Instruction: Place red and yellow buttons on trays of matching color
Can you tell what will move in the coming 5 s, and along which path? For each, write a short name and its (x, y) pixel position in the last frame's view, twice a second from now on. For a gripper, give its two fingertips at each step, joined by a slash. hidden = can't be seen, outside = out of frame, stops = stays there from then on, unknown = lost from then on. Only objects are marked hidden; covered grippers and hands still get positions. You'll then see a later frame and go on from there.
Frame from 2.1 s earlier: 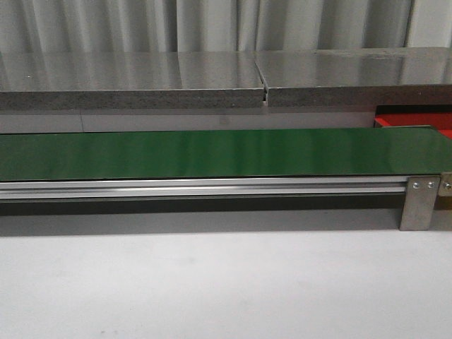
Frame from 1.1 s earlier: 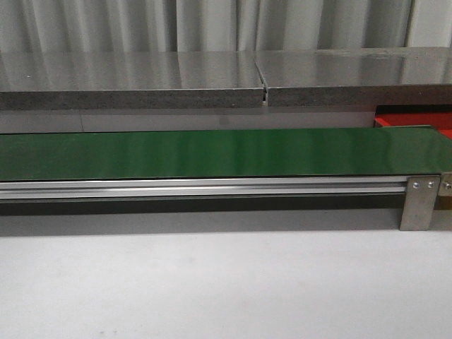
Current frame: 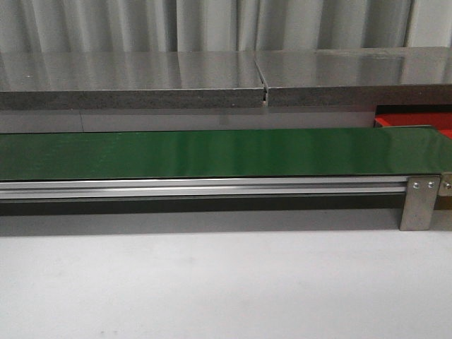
red mushroom push button: hidden hidden hidden (1, 128) (8, 128) (30, 127) (52, 127) (76, 126) (97, 126) (120, 126) (144, 125)

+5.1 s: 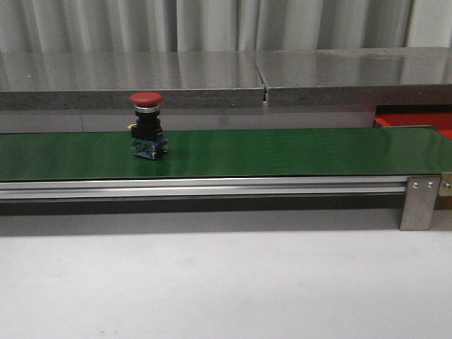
red mushroom push button: (148, 125) (171, 125) (194, 124) (217, 124) (242, 124) (265, 123) (288, 123) (311, 123) (334, 122) (358, 122) (387, 111)
yellow mushroom push button: hidden hidden hidden hidden (0, 132) (13, 132) (30, 131) (48, 131) (71, 131) (95, 130) (120, 129)
robot's right gripper: outside outside outside outside outside outside outside outside outside (368, 92)/(403, 87) (370, 116)/(388, 113)

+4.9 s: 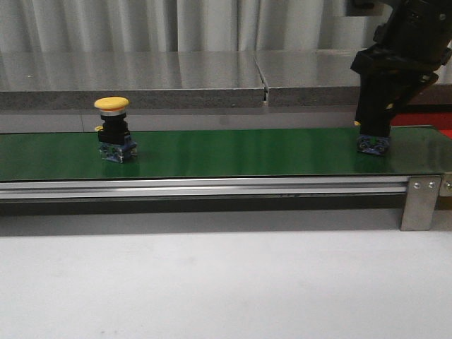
red mushroom push button: (376, 121) (430, 73) (451, 82) (451, 127) hidden hidden hidden hidden hidden hidden hidden
yellow mushroom push button: (115, 129) (140, 129) (164, 129) (187, 129) (210, 128) (233, 128) (255, 127) (279, 126) (304, 126) (341, 115) (398, 89)
robot's right gripper: (368, 116)/(387, 113) (407, 60)/(427, 59) outside outside (451, 137)/outside outside outside (404, 82)/(428, 84) (303, 95)/(327, 87) (318, 118)/(330, 110) (365, 92)/(380, 86)

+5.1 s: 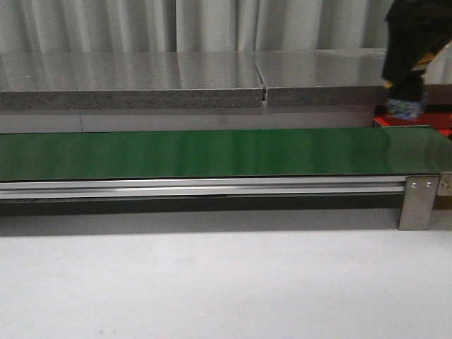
robot's right gripper: (399, 74)/(416, 69) outside outside outside outside outside outside stops

